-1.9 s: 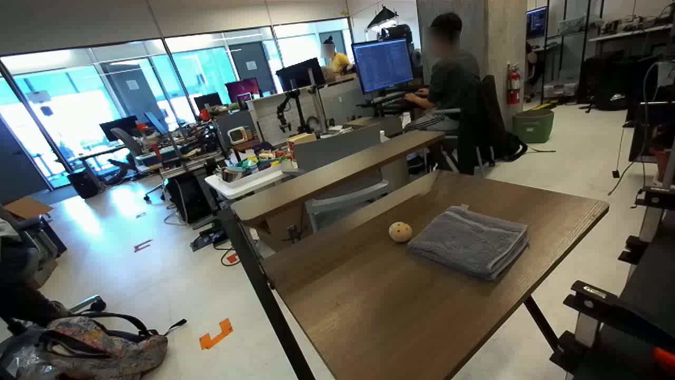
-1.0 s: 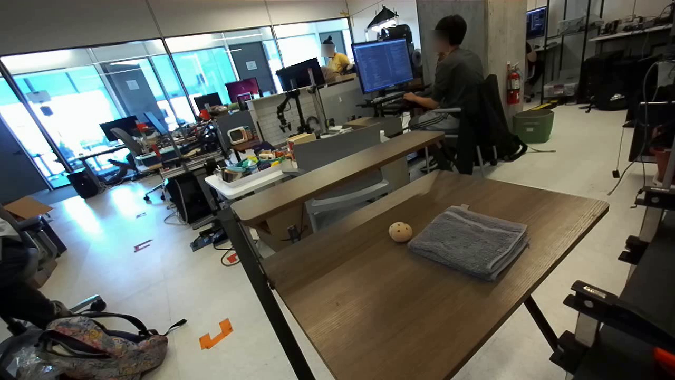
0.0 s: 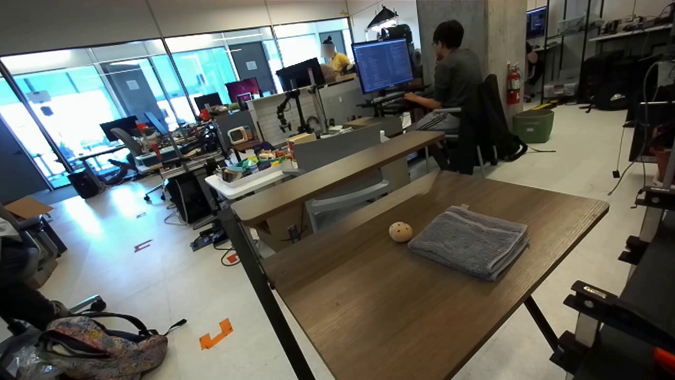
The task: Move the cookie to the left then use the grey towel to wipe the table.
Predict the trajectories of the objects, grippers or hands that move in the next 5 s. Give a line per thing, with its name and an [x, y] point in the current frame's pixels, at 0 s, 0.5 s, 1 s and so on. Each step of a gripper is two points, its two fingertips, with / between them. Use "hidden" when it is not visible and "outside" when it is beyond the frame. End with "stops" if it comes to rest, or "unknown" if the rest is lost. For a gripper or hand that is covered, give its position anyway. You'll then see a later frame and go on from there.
gripper: outside [505, 79]/[454, 89] [502, 81]/[451, 91] [466, 128]/[423, 137] [427, 173]/[388, 181] [429, 169]/[391, 178] [431, 167]/[398, 176] [433, 178]/[403, 188] [409, 198]/[376, 209] [364, 241]/[327, 259] [361, 241]/[324, 259]

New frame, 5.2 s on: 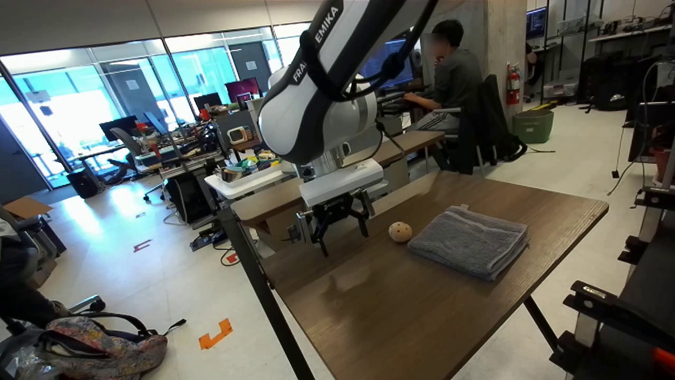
round tan cookie: [400, 232] [400, 232] [404, 232] [410, 231] [409, 233] [405, 236] [399, 238] [382, 237] [365, 238] [341, 251] [331, 257]
folded grey towel: [469, 242] [469, 242] [470, 242] [471, 243] [471, 243] [471, 243] [468, 243] [453, 243] [441, 243] stops
gripper: [365, 235]/[329, 253] [371, 223]/[335, 241] [393, 222]/[359, 238] [405, 227]/[371, 243] [397, 216]/[362, 233] [403, 219]/[366, 236] [422, 236]/[385, 251] [400, 237]/[381, 244] [369, 239]/[364, 241] [345, 252]/[340, 254] [338, 257]/[328, 261]

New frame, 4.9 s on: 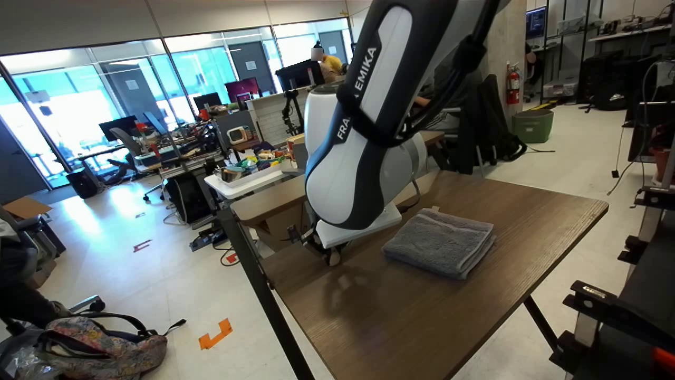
folded grey towel: [441, 243] [441, 243] [441, 243] [452, 242] [464, 242] [475, 227] [487, 211] [488, 198] [447, 199] [442, 203] [436, 210]
gripper: [337, 257]/[329, 260] [342, 251]/[318, 260] [372, 220]/[333, 233] [462, 228]/[422, 242] [482, 229]/[441, 245] [474, 239]/[432, 248] [509, 212]/[470, 211] [495, 207]/[462, 196] [438, 187]/[415, 171] [451, 199]/[429, 184] [445, 203]/[418, 190]

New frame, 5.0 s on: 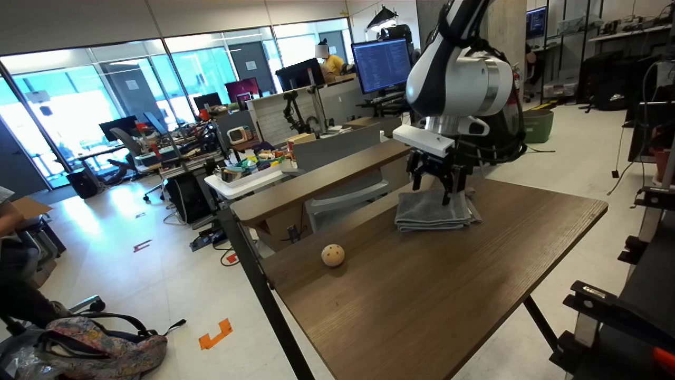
folded grey towel: [436, 210] [435, 210] [435, 210] [444, 231] [412, 281] [407, 305] [466, 254] [513, 213] [499, 203] [460, 200] [440, 244]
gripper: [445, 203]/[418, 190] [467, 210]/[434, 201] [467, 218]/[434, 209] [489, 234]/[448, 235] [455, 280]/[408, 290] [454, 287]/[407, 305] [513, 231]/[470, 244] [562, 208]/[518, 219] [540, 208]/[503, 209] [488, 206]/[460, 198] [464, 219]/[432, 215]

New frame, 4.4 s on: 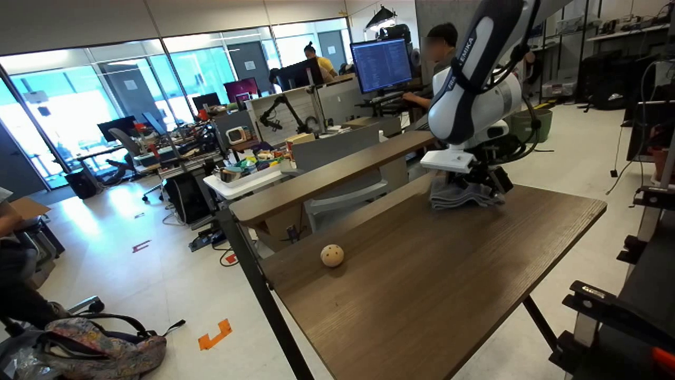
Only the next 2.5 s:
folded grey towel: [464, 191] [444, 235] [425, 280] [407, 321] [417, 324] [427, 327]
gripper: [499, 204]/[470, 198] [465, 216]/[434, 210] [468, 244]/[427, 245] [460, 309]/[407, 322] [476, 257]/[427, 289] [478, 206]/[426, 238]

